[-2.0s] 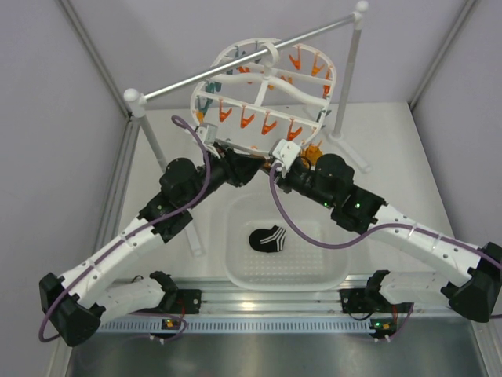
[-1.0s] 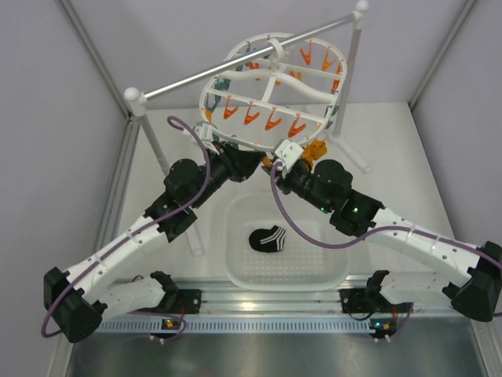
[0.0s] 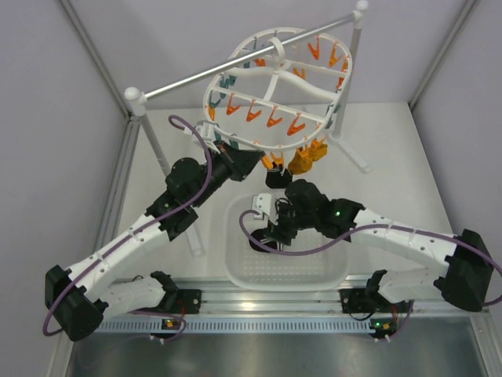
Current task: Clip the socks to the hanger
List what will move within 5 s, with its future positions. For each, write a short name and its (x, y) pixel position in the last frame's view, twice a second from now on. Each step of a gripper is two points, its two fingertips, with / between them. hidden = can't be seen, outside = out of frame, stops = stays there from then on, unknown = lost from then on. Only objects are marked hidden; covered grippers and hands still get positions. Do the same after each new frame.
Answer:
black sock with white stripes: (267, 240) (267, 240) (266, 238) (266, 228) (270, 229) (277, 237) (280, 242) stops
robot's right gripper: (267, 238)/(269, 220) (273, 242)/(278, 232) (272, 239)/(273, 238) (271, 224)/(272, 222) (284, 237)/(284, 231) (286, 236)/(288, 231) (282, 227)/(287, 224) (278, 224)/(283, 222) (282, 226)/(289, 224) (280, 227)/(287, 224) (287, 232)/(294, 229)

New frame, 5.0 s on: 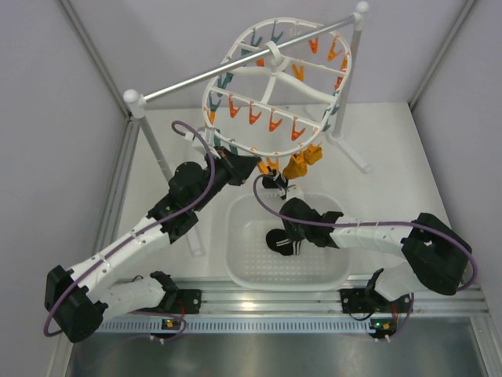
black sock with white stripes: (283, 242) (283, 242) (283, 241) (280, 235) (281, 234) (281, 231) (288, 216) (276, 211) (266, 196) (266, 189) (267, 186)
white plastic basket: (289, 241) (289, 241) (288, 240) (285, 233) stops
robot's right gripper: (287, 232)/(294, 229) (290, 231)/(291, 231) (290, 235)/(299, 231) (293, 236)/(302, 234) (292, 230)/(300, 228) (292, 230)/(293, 230) (293, 212)/(294, 212) (286, 205)/(287, 204) (273, 193)/(274, 192) (273, 182)/(274, 181) (275, 181)/(276, 180)

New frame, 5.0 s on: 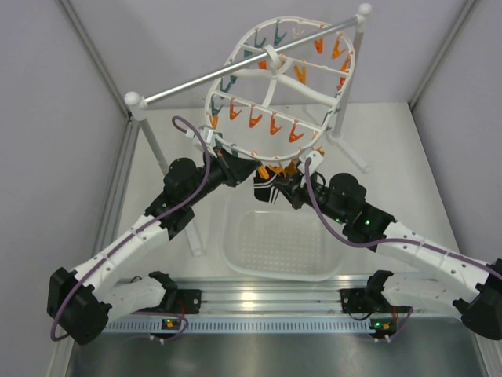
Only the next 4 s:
white round clip hanger: (280, 88) (281, 87) (280, 88) (280, 89) (279, 89) (270, 93) (263, 93) stops
black sock with white stripes: (267, 186) (268, 186) (266, 188) (265, 186) (266, 182) (266, 181) (267, 180) (295, 181) (284, 182)
mustard yellow socks: (304, 162) (303, 163) (303, 162) (303, 162) (304, 161) (306, 158) (318, 146) (316, 141) (316, 145)
robot's left gripper: (258, 162)/(259, 162) (258, 162)/(258, 162) (259, 161)/(259, 161) (260, 162)/(260, 162) (260, 162)/(260, 162) (256, 164)/(263, 164) (235, 176)/(252, 178) (219, 201)/(240, 210) (197, 192)/(222, 204)
robot's right gripper: (274, 181)/(275, 180) (275, 182)/(276, 181) (274, 184)/(275, 183) (273, 183)/(274, 182) (275, 175)/(276, 174) (274, 173)/(275, 173) (275, 175)/(280, 170) (300, 184)/(323, 166) (341, 187)/(372, 174)

